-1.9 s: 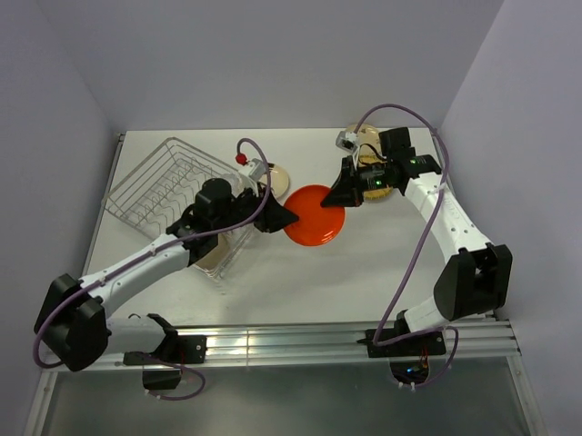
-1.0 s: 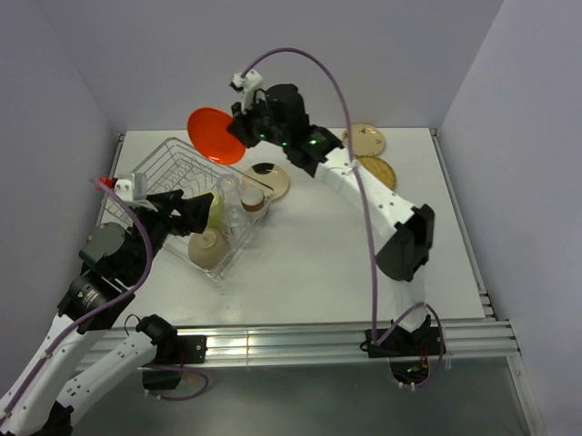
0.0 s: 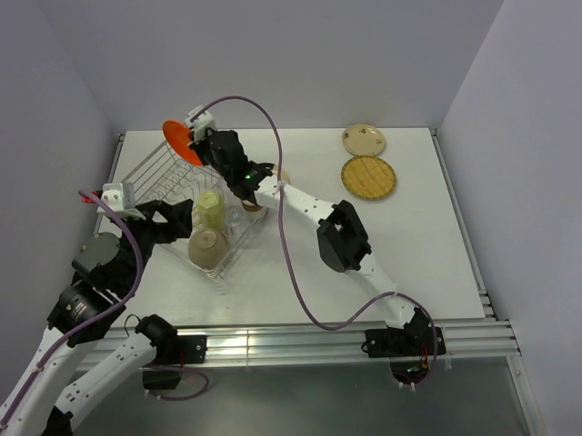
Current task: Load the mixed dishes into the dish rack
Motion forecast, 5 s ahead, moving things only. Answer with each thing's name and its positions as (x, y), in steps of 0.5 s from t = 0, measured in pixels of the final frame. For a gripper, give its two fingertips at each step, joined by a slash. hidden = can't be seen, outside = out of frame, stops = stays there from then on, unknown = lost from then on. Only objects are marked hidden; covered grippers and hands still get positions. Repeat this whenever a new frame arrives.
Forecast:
orange plate: (184, 143) (185, 158) (188, 165) (190, 173) stops
cream plate with black patch: (267, 181) (267, 181) (267, 181) (267, 181) (267, 181) (267, 181) (267, 181) (267, 181) (272, 178) (285, 169) (304, 136)
robot's left gripper: (157, 200)/(190, 199) (157, 202)/(190, 201) (155, 205)/(188, 203) (155, 206)/(188, 204) (157, 207)/(188, 205) (189, 210)/(218, 210) (206, 209)/(231, 207) (212, 215)/(234, 208) (209, 216)/(231, 206) (213, 211)/(234, 201) (234, 190)/(254, 183)
robot's right gripper: (194, 140)/(195, 139) (194, 154)/(195, 153) (197, 162)/(198, 161) (194, 165)/(199, 161) (195, 164)/(202, 157) (270, 143)/(285, 132) (285, 180)/(295, 180) (285, 188)/(294, 191) (283, 185)/(286, 187) (301, 176)/(301, 176) (330, 136)/(330, 136)

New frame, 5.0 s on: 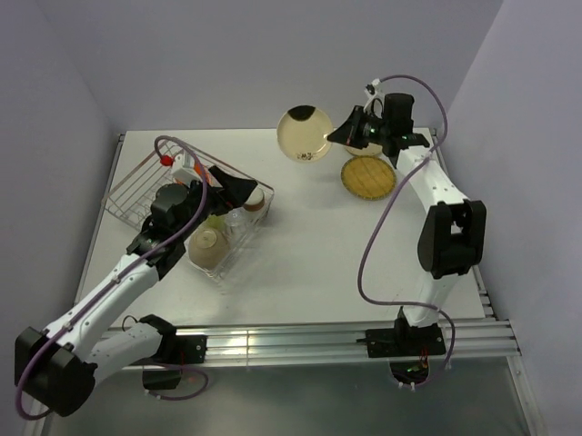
cream plate with black patch: (306, 134) (295, 171) (284, 179) (280, 187) (279, 194) (257, 177) (192, 167) (168, 158) (170, 166) (172, 176) (175, 184)
robot's left gripper: (236, 189)/(255, 182) (267, 183)/(276, 180) (268, 185)/(269, 185) (264, 195)/(264, 195) (262, 199)/(263, 199) (207, 189)/(229, 189) (165, 199)/(193, 195) (144, 207)/(174, 201) (139, 211)/(170, 204) stops
robot's right gripper: (329, 138)/(329, 138) (319, 171)/(319, 171) (309, 176)/(309, 176) (297, 180)/(303, 177) (289, 182)/(289, 182) (276, 166)/(277, 166) (199, 161)/(200, 160) (180, 151)/(181, 150) (182, 161)/(183, 160) (184, 173)/(185, 172) (178, 180)/(184, 174)

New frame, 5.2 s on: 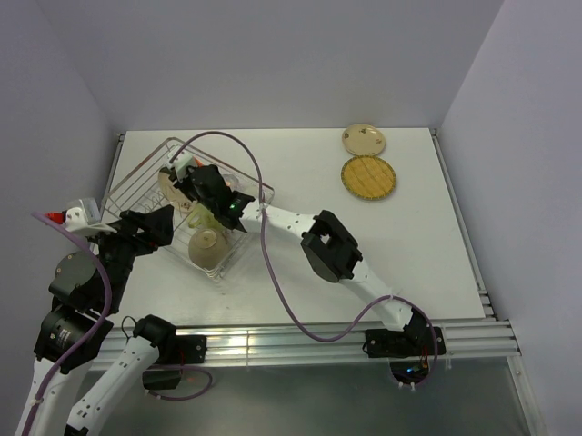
yellow woven plate: (368, 177) (368, 177) (368, 177) (368, 177) (368, 177) (368, 174) (363, 179) (344, 175) (312, 174) (295, 184) (295, 186)
robot's left gripper: (140, 212)/(170, 204) (159, 209)/(188, 203) (216, 212)/(238, 207) (237, 206)/(255, 201) (243, 207)/(260, 202) (244, 207)/(261, 201) (253, 203)/(268, 197) (264, 206)/(278, 197) (274, 201)/(288, 192) (279, 197)/(284, 195) (280, 199)/(280, 198)
robot's right gripper: (177, 180)/(184, 174) (196, 155)/(211, 138) (355, 183)/(369, 184) (385, 200)/(397, 211) (380, 190)/(386, 204) (382, 191)/(382, 192) (380, 197)/(380, 197) (372, 186)/(372, 187) (332, 182)/(332, 182) (322, 187)/(322, 187) (319, 189)/(321, 189)

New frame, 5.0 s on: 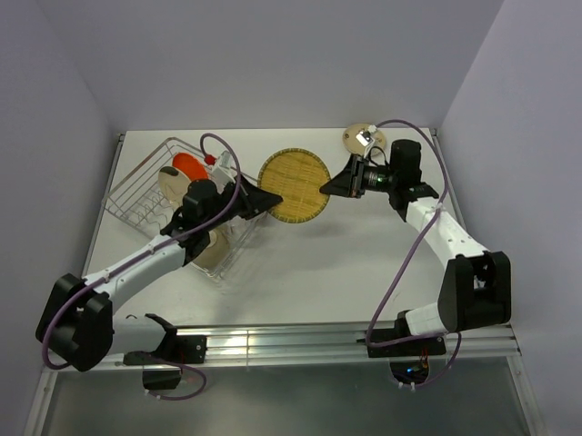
yellow woven plate: (295, 185) (292, 194) (275, 179) (209, 165) (172, 173) (163, 177) (165, 183) (166, 192) (170, 191) stops
robot's left gripper: (280, 198)/(280, 198) (278, 208)/(278, 208) (242, 202)/(260, 201) (183, 203)/(210, 199) (155, 208)/(183, 202) (144, 216)/(173, 209) (144, 218)/(172, 210) (147, 219)/(174, 211) (149, 220)/(175, 211) (182, 212)/(206, 205) (218, 207)/(239, 200)
robot's right gripper: (320, 189)/(322, 189) (309, 187)/(310, 186) (296, 178)/(296, 178) (229, 153)/(230, 153) (178, 165)/(179, 165) (176, 170)/(177, 170) (178, 177)/(178, 177) (173, 187)/(177, 183) (171, 190)/(178, 181) (234, 130)/(249, 118) (357, 158)/(365, 164)

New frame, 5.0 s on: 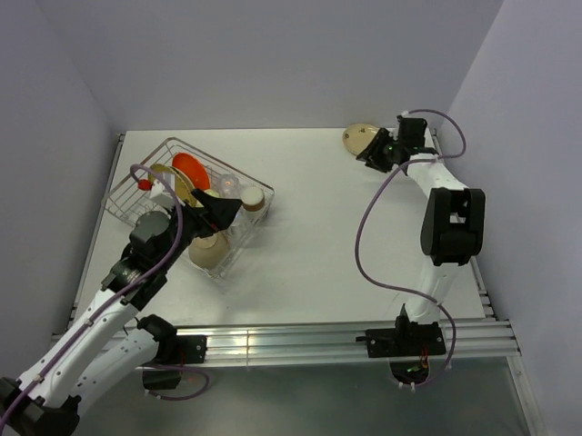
small beige floral plate: (365, 140) (365, 140) (364, 140) (359, 140) (311, 131) (227, 141) (172, 170) (148, 183) (136, 192) (137, 195) (137, 199)
robot's left gripper: (218, 207)/(239, 200) (227, 204)/(247, 196) (225, 203)/(245, 193) (223, 202)/(242, 193) (203, 199)/(223, 194) (185, 194)/(204, 192) (154, 200)/(173, 201) (130, 209)/(149, 210) (120, 214)/(140, 214) (120, 217)/(140, 216) (118, 221)/(137, 219)
robot's right gripper: (357, 158)/(365, 164) (371, 157)/(376, 166) (370, 150)/(372, 157) (369, 155)/(369, 155) (349, 133)/(349, 133) (241, 140)/(241, 140) (193, 169)/(193, 169) (174, 175)/(174, 175) (167, 193)/(167, 193) (170, 193)/(170, 193) (170, 197)/(170, 197)

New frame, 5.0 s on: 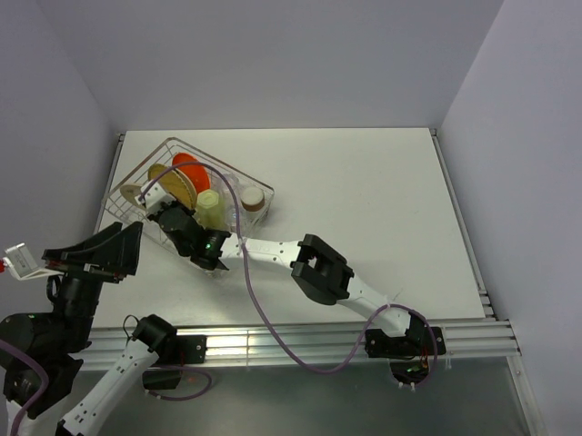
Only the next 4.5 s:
small beige floral plate: (137, 199) (138, 196) (142, 191) (149, 196) (155, 208) stops
robot's left gripper: (118, 221)/(138, 219) (118, 222)/(137, 220) (118, 222)/(137, 220) (117, 223)/(136, 221) (116, 224)/(134, 221) (117, 225)/(135, 222) (154, 215)/(177, 211) (198, 219)/(224, 213) (212, 210)/(238, 204) (217, 207)/(243, 203)
robot's right gripper: (169, 197)/(169, 197) (171, 196)/(171, 196) (175, 189)/(175, 189) (175, 197)/(175, 197) (172, 207)/(178, 203) (171, 213)/(180, 205) (241, 166)/(259, 140) (351, 194)/(378, 188) (374, 187)/(406, 187) (385, 185)/(418, 186)

